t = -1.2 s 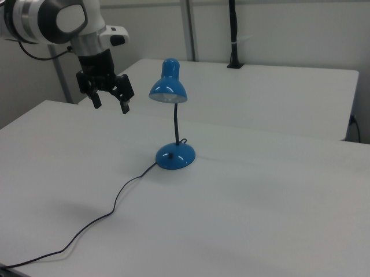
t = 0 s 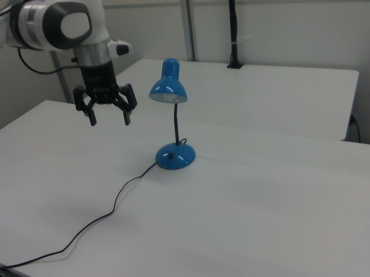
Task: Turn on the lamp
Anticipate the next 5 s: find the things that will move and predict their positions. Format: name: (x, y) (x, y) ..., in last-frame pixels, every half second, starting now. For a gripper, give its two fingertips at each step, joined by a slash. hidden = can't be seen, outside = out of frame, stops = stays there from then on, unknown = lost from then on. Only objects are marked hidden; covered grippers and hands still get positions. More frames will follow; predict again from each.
gripper: (127, 124)/(96, 124) (140, 152)/(126, 152) (151, 154)/(151, 154) (163, 148)/(163, 148) (169, 148)/(169, 148) (172, 150)/(172, 150) (173, 154)/(173, 154) (174, 154)/(173, 154) (174, 154)/(174, 154) (175, 153)/(175, 153) (175, 151)/(175, 151)

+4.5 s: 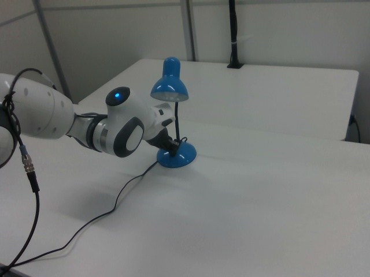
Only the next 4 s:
gripper: (175, 153)/(175, 153) (175, 152)/(175, 152) (174, 150)/(173, 150) (173, 150)/(173, 150) (173, 150)/(173, 150) (173, 150)/(173, 150) (172, 152)/(172, 152) (143, 157)/(141, 156) (126, 137)/(102, 132)

